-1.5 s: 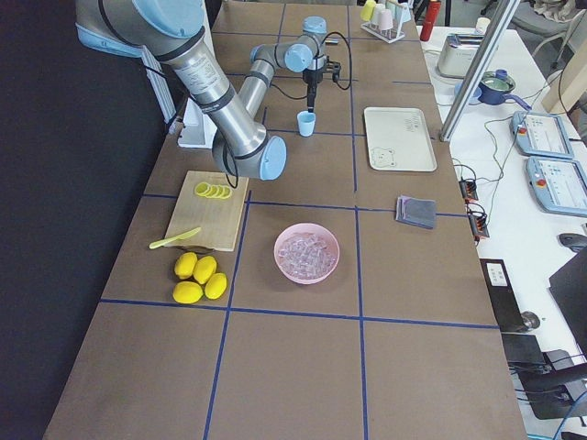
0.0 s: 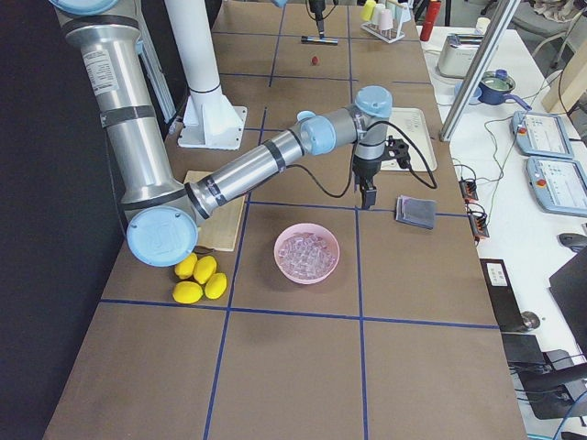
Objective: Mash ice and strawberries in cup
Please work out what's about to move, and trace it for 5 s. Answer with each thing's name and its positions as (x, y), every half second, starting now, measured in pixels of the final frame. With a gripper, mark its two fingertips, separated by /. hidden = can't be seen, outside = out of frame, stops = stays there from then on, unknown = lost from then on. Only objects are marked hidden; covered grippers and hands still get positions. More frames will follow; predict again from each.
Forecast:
robot's left gripper: (321, 30)/(322, 39) (319, 47)/(320, 56) (315, 56)/(316, 65) (313, 56)/(314, 64) (313, 56)/(314, 65) (313, 58)/(314, 65) (314, 59)/(314, 65) (314, 59)/(315, 65) (315, 59)/(316, 64) (316, 60)/(317, 64) (321, 54)/(322, 57)
robot's right gripper: (359, 184)/(365, 206) (349, 223)/(357, 250) (346, 241)/(353, 270) (348, 243)/(355, 274) (348, 243)/(354, 274) (346, 244)/(353, 275) (347, 244)/(353, 275) (346, 245)/(352, 276) (344, 247)/(350, 277) (343, 247)/(349, 278) (341, 250)/(346, 281)

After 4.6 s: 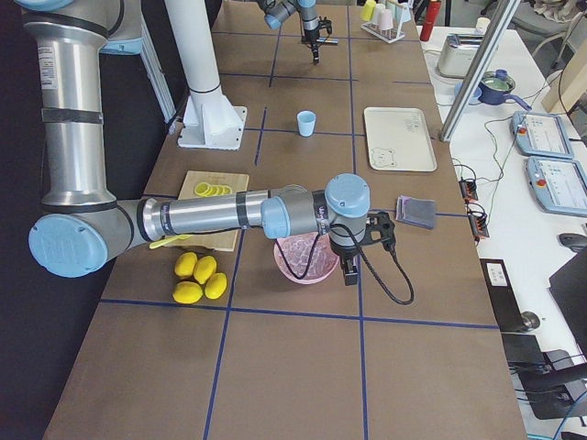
red strawberry: (315, 60) (316, 64) (318, 68) (318, 73) (314, 87) (310, 100) (306, 112) hidden hidden hidden hidden
robot's left gripper: (316, 60)/(317, 63) (322, 51)/(323, 54) (327, 50)/(329, 54) (318, 74)/(320, 77) (313, 98)/(315, 101) (310, 107)/(311, 111) (304, 111)/(305, 114) (303, 111)/(305, 115) (302, 107)/(306, 116) (304, 103)/(308, 114) (320, 87)/(324, 97)
robot's right gripper: (343, 248)/(349, 279) (340, 251)/(345, 282) (337, 257)/(341, 289) (333, 268)/(336, 301) (329, 281)/(334, 315) stops

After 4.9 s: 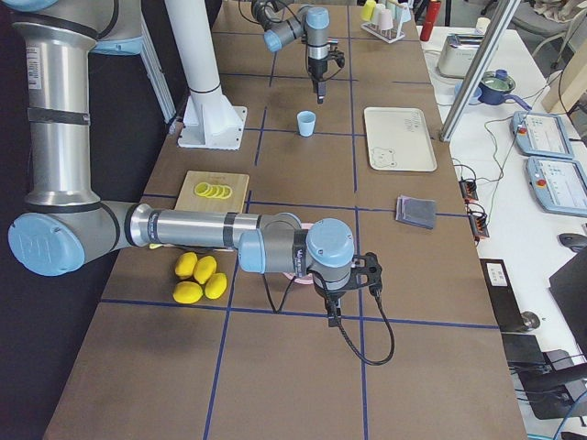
robot's left gripper: (316, 92)/(320, 102) (339, 58)/(341, 68) (347, 27)/(345, 37) (339, 16)/(336, 25) (335, 23)/(334, 32) (334, 32)/(334, 41) (333, 35)/(333, 44) (332, 35)/(332, 44) (332, 37)/(332, 45) stops
robot's right gripper: (330, 283)/(334, 317) (332, 276)/(337, 310) (333, 270)/(339, 304) stops

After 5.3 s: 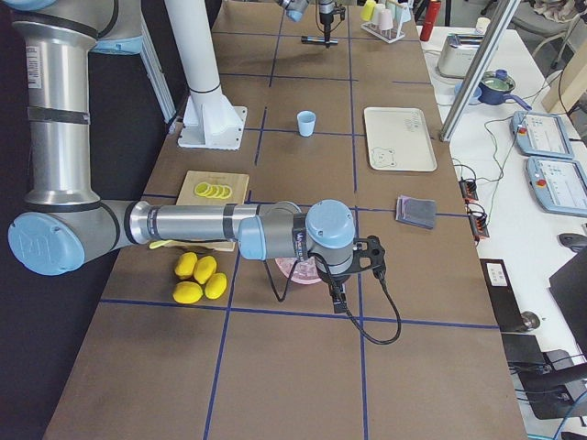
steel muddler with black tip: (319, 40) (320, 40) (320, 40) (325, 34) (335, 22) (343, 10) (347, 11) (345, 30) (336, 48) (329, 60) (324, 69)
robot's left gripper: (329, 41)/(328, 48) (328, 42)/(327, 47) (328, 43)/(328, 46) (332, 38)/(331, 40) (346, 24)/(344, 26) (360, 7)/(358, 10) (363, 1)/(361, 4) (356, 18)/(353, 21) (346, 45)/(343, 46) (338, 47)/(333, 47) (336, 59)/(331, 59)

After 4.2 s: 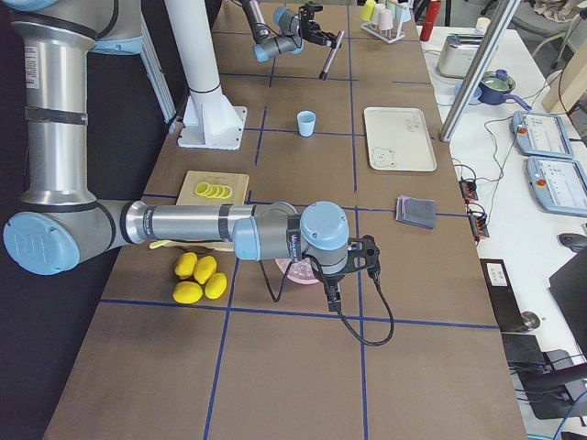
steel muddler with black tip: (331, 55) (327, 64) (323, 73) (321, 80) (320, 86) (319, 93) (316, 97) (314, 101) (313, 104) (313, 104) (315, 95)
robot's left gripper: (341, 46)/(337, 46) (337, 51)/(332, 51) (332, 64)/(328, 64) (327, 72)/(322, 73) (328, 79)/(324, 80) (329, 84)/(324, 85) (324, 88)/(320, 89) stops

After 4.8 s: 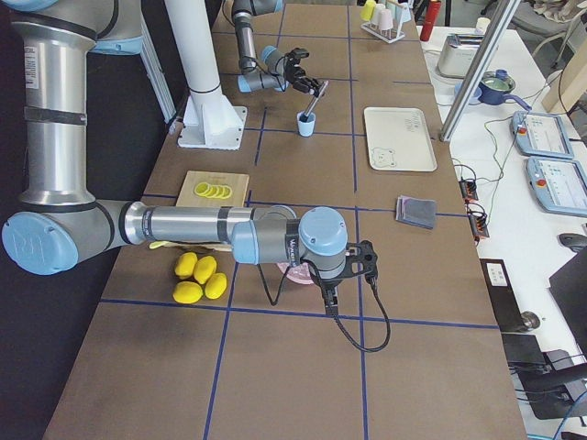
steel muddler with black tip: (314, 104) (317, 85) (319, 65) (331, 53) (339, 46) (339, 42) (334, 37) (328, 32) (323, 27) (321, 29) (320, 32)
robot's left gripper: (323, 94)/(319, 95) (324, 85)/(319, 85) (329, 58)/(324, 58) (342, 39)/(338, 39) (353, 39)/(350, 38) (351, 40)/(349, 40) (346, 33)/(346, 33) (335, 29)/(335, 30) (331, 28)/(330, 31) (331, 32)/(330, 35) (329, 36)/(329, 39)

